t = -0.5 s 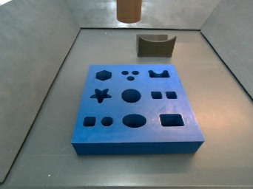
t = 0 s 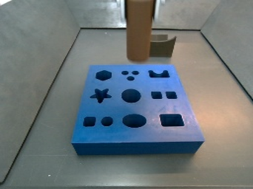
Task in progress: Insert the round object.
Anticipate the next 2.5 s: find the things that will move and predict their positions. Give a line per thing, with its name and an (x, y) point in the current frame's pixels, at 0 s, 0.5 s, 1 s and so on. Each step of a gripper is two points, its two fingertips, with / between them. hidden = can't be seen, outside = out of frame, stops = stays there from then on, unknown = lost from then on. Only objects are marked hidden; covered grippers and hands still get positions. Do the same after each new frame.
brown cylindrical peg: (139, 29) (140, 63) (135, 71) (132, 80) (131, 88) (130, 94)
robot gripper: (124, 21)/(155, 21) (127, 60)/(154, 61) (122, 67)/(148, 69) (120, 76)/(145, 78) (119, 85)/(143, 87) (119, 92)/(142, 94)

